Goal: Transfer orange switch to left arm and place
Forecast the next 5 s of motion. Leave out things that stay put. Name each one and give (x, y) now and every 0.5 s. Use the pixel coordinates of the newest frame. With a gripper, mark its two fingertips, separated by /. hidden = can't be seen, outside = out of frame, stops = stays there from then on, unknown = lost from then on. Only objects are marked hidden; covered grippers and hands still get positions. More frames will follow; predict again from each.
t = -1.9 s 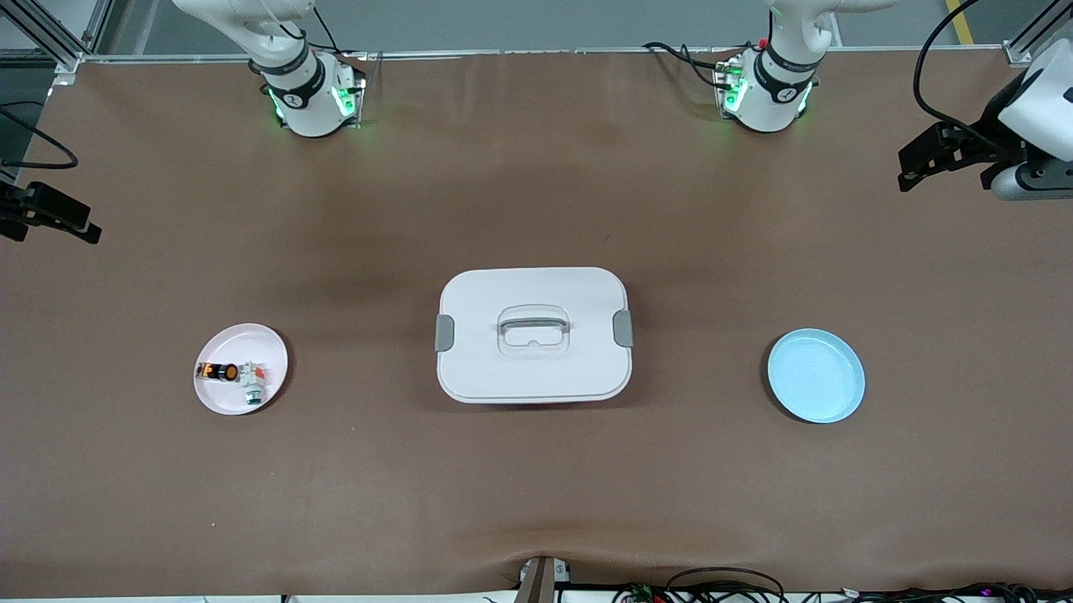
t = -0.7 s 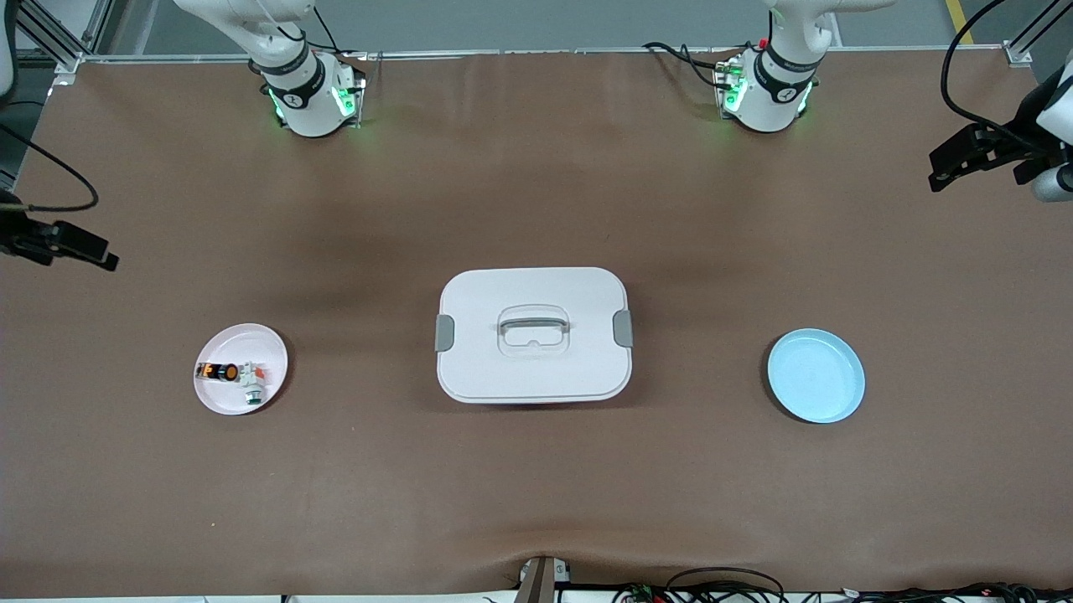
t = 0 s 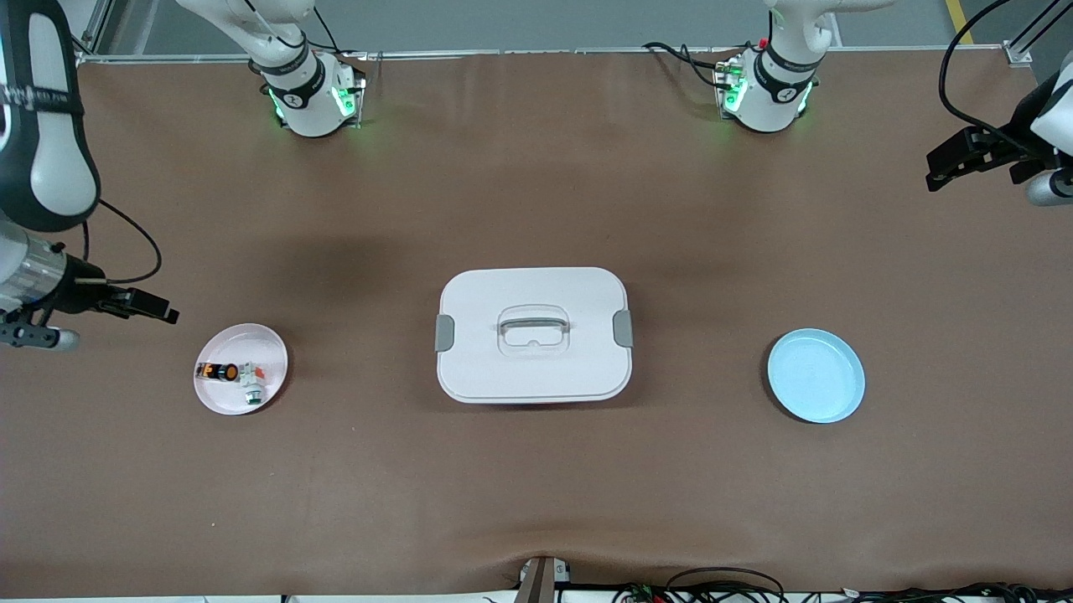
orange and black switch: (218, 372) (218, 372) (218, 372) (218, 372) (218, 372) (218, 372) (218, 372) (218, 372) (223, 371) (242, 363) (271, 351)
robot's left gripper: (932, 185)/(1009, 178) (927, 186)/(1003, 179) (924, 188)/(1000, 182) (923, 189)/(998, 183) (922, 189)/(998, 183) (920, 189)/(996, 183) (919, 189)/(995, 183) (918, 189)/(994, 184) (918, 189)/(993, 184) (915, 189)/(990, 184) (910, 190)/(983, 185)
robot's right gripper: (130, 314)/(174, 318) (155, 344)/(194, 348) (168, 363)/(207, 367) (182, 371)/(221, 374) (187, 372)/(225, 375) (194, 370)/(231, 373) (196, 369)/(233, 373) (204, 371)/(233, 373) (206, 373)/(234, 374) (195, 378)/(223, 377) (208, 359)/(237, 364)

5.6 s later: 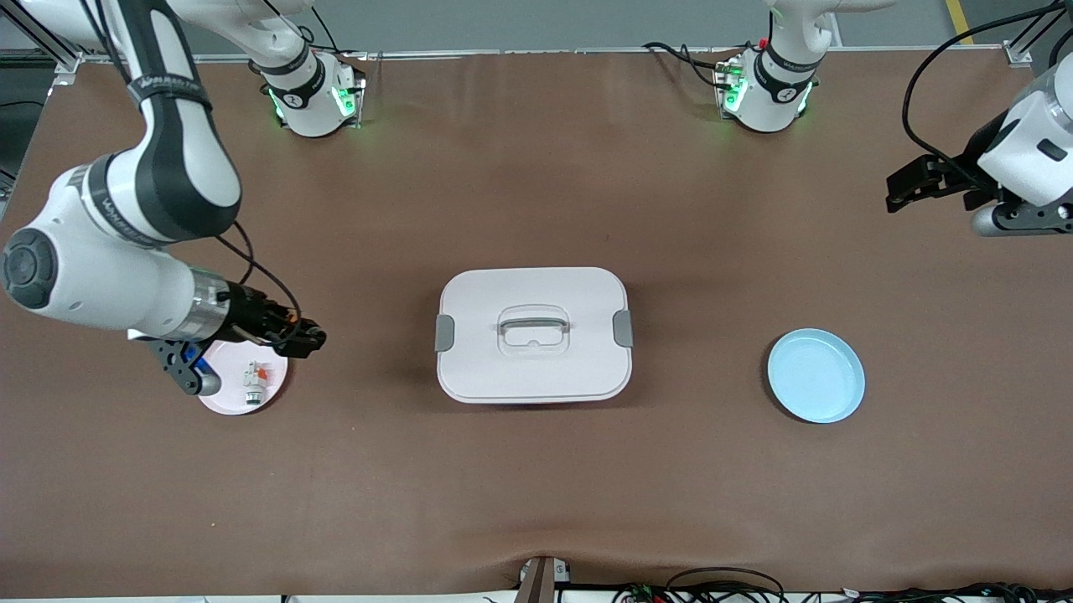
orange and black switch: (307, 337) (357, 313) (414, 289) (459, 272) (478, 266) (483, 264) (487, 263) stops
robot's left gripper: (890, 207)/(961, 205) (841, 220)/(903, 224) (768, 225)/(823, 236) (674, 208)/(730, 225) (575, 242)/(628, 262) (515, 254)/(569, 277) (502, 251)/(552, 272) (491, 262)/(539, 283) (481, 270)/(526, 288) (474, 268)/(510, 282) (477, 272)/(499, 281)
robot's right gripper: (295, 316)/(321, 341) (351, 299)/(365, 335) (419, 267)/(429, 309) (463, 261)/(466, 305) (486, 248)/(489, 293) (489, 246)/(492, 291) (491, 247)/(494, 292) stops

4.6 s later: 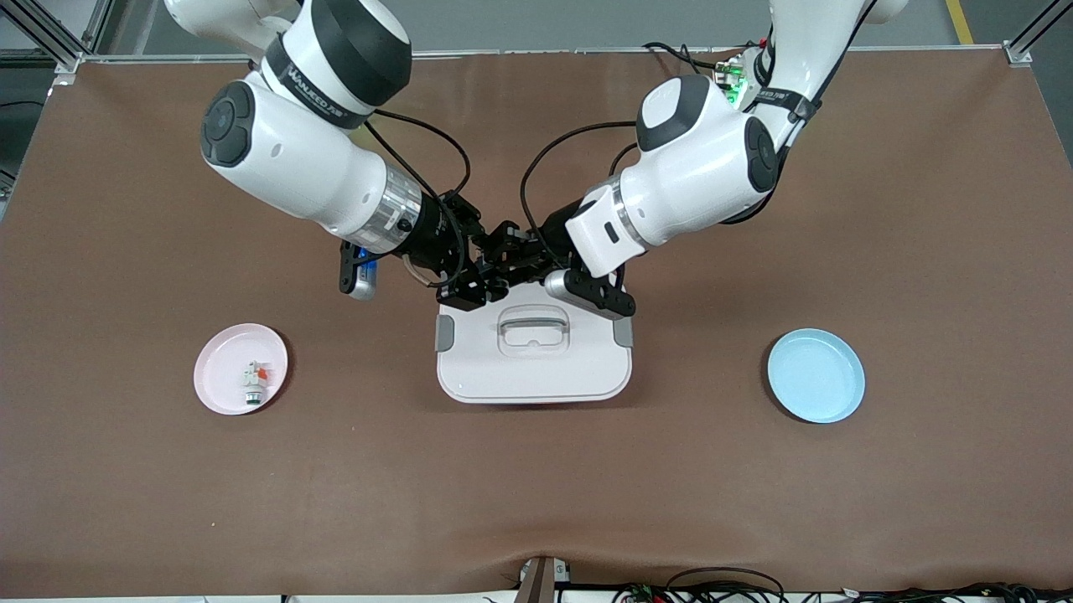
orange and black switch: (491, 263) (496, 266) (507, 270) (607, 275) (733, 282) (801, 298) (829, 324) (827, 347) (819, 360) (812, 372) (811, 373)
robot's left gripper: (475, 270)/(502, 281) (477, 272)/(499, 281) (490, 266)/(512, 275) (590, 275)/(613, 280) (721, 284)/(746, 285) (789, 299)/(814, 297) (820, 328)/(843, 325) (815, 356)/(836, 355) (812, 373)/(833, 371) (805, 380)/(844, 378) (860, 380)/(915, 375)
robot's right gripper: (496, 251)/(499, 295) (497, 252)/(500, 297) (494, 243)/(497, 302) (492, 244)/(498, 302) (416, 270)/(445, 314) (308, 304)/(349, 335) (214, 317)/(262, 340) (145, 315)/(201, 326) (101, 286)/(164, 287) (63, 262)/(130, 261) (56, 243)/(125, 242)

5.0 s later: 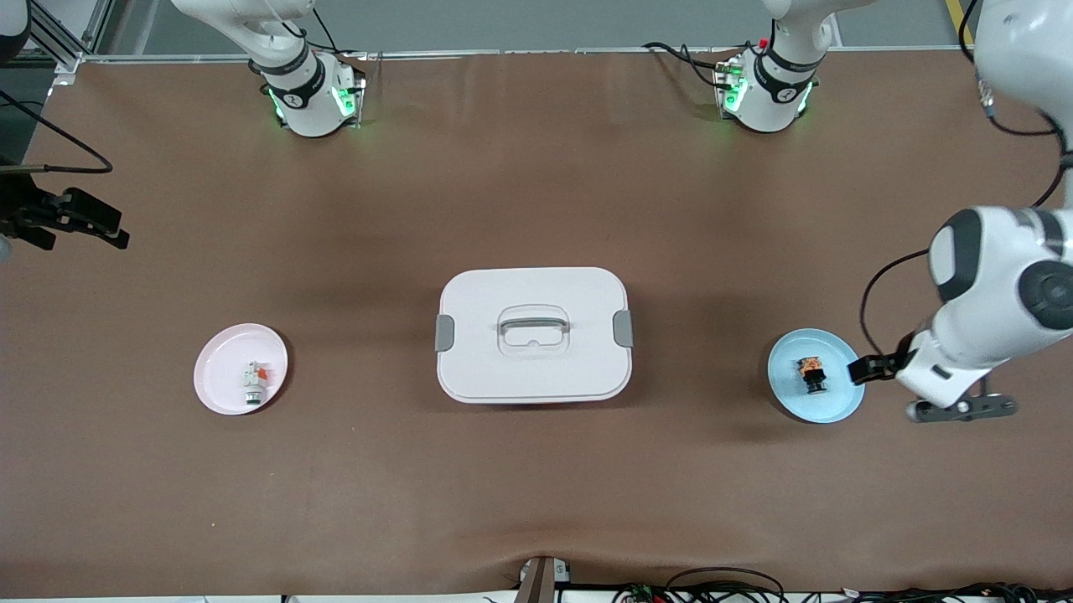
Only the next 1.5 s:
robot's left gripper: (856, 381)/(910, 376) (946, 319)/(1015, 311) (953, 233)/(1026, 223) (932, 204)/(1007, 197)

